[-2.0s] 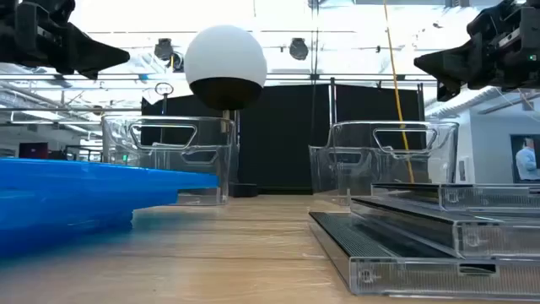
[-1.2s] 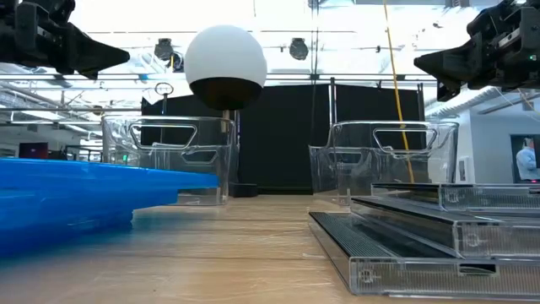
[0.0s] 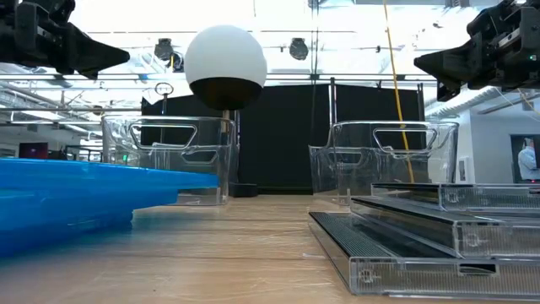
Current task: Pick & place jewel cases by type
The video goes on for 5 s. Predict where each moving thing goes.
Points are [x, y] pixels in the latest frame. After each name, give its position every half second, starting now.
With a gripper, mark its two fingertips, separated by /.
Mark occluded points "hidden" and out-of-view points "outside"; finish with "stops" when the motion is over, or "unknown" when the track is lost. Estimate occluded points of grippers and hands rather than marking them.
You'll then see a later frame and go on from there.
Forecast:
right gripper: [415, 63]/[417, 61] [415, 63]/[417, 61] [415, 63]/[417, 61] [415, 63]/[417, 61] [415, 61]/[417, 60] [415, 60]/[417, 59] [415, 59]/[417, 58] [410, 29]/[412, 27] [400, 5]/[402, 3] outside outside

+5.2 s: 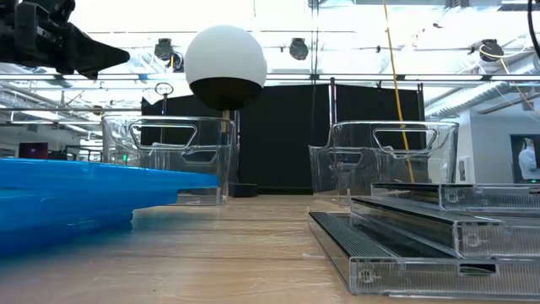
left gripper: [128, 57]/[126, 56] [128, 47]/[126, 46] [128, 38]/[126, 37] [166, 26]/[163, 26] [213, 12]/[211, 13] [265, 15]/[261, 20] outside outside outside outside [501, 0]/[489, 8]
right gripper: outside outside outside outside [517, 68]/[520, 66] outside outside outside [526, 169]/[538, 125] outside outside

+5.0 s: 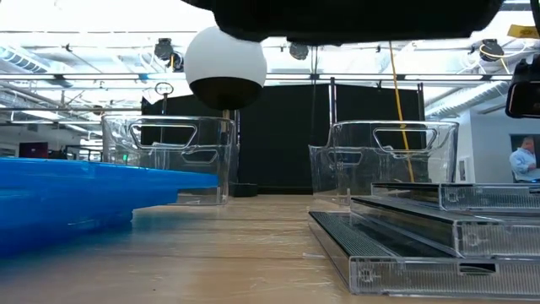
clear jewel case: [471, 197] [471, 197] [471, 197] [471, 196] [471, 196] [474, 196] [487, 194] [500, 192] [506, 191] [497, 196] [492, 199]
clear jewel case: [464, 225] [464, 225] [464, 225] [464, 225] [465, 225] [466, 224] [471, 221] [477, 218] [482, 215] [474, 220] [467, 224]
clear jewel case: [435, 255] [435, 255] [435, 255] [435, 254] [435, 254] [437, 254] [442, 255] [448, 256] [448, 255] [441, 251] [439, 249]
left gripper: [501, 0]/[489, 8] [501, 19]/[487, 33] [498, 42]/[482, 60] [486, 84]/[472, 99] [473, 127]/[462, 138] [469, 161]/[460, 169] [496, 164]/[491, 171] [524, 167]/[522, 173] [538, 169]/[538, 174] [534, 172]/[529, 179] [530, 174]/[521, 182]

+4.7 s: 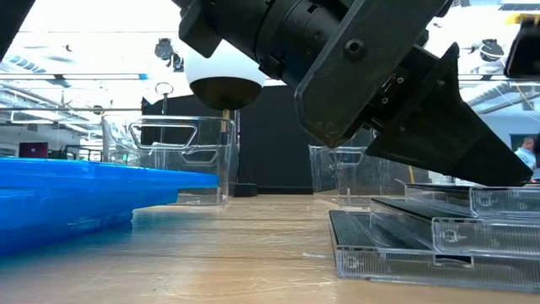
clear jewel case: [492, 199] [492, 199] [490, 199] [488, 198] [488, 198] [488, 195] [488, 187] [488, 173] [486, 100] [464, 25] [430, 28]
left gripper: [531, 174]/[522, 182] [529, 174]/[521, 182] [523, 174]/[515, 182] [518, 175]/[510, 182] [518, 175]/[510, 182] [511, 150]/[502, 157] [486, 25]/[470, 30] outside outside outside [58, 115]/[85, 117]
right gripper: outside outside outside outside outside outside outside [525, 171]/[532, 149] [524, 102]/[531, 84] [508, 30]/[508, 16] [474, 33]/[468, 22]

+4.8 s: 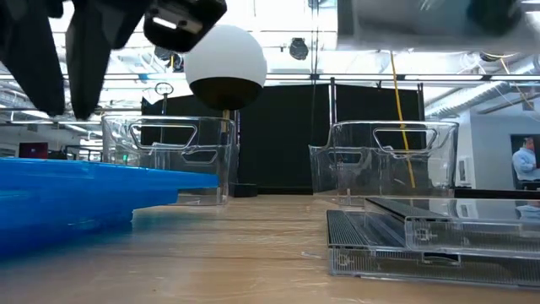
clear jewel case: [439, 13] [416, 51] [394, 89] [371, 127] [365, 140] [361, 157] [375, 167] [374, 176] [363, 198] stops
clear plastic bin: [385, 164] [385, 164] [385, 164] [385, 164] [378, 163] [369, 163] stops
left gripper: [56, 114]/[83, 117] [62, 116]/[89, 118] [68, 117]/[94, 119] [74, 119]/[100, 121] [67, 124]/[94, 124] [78, 129]/[103, 128] [80, 129]/[104, 128] [80, 129]/[104, 128] [76, 129]/[101, 129] [69, 130]/[96, 129] outside
right gripper: [489, 25]/[481, 13] [451, 45]/[447, 36] [412, 64]/[414, 58] [373, 84]/[381, 80] [364, 101]/[372, 97] [358, 124]/[366, 120] [370, 148]/[373, 139] [371, 154]/[380, 144] [370, 137]/[386, 135] [369, 81]/[377, 78] [357, 39]/[360, 37]

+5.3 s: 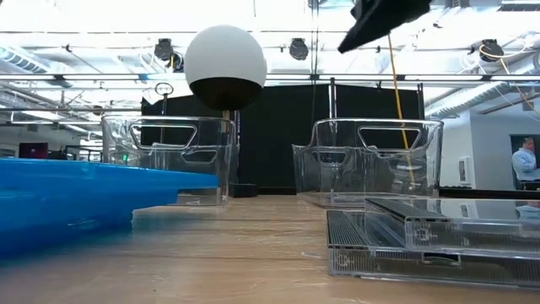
clear jewel case: [363, 198] [363, 198] [363, 198] [363, 198] [369, 199] [375, 200] [380, 200] stops
clear plastic bin: [370, 163] [370, 163] [370, 163] [370, 163] [375, 162] [381, 162] [386, 161] stops
right gripper: [340, 51]/[343, 48] [342, 50]/[344, 47] [381, 97]/[376, 94] [391, 122]/[381, 121] [392, 131]/[384, 130] [392, 141]/[387, 138] [393, 148]/[389, 145] outside outside [201, 113]/[186, 95] [143, 165]/[132, 99]

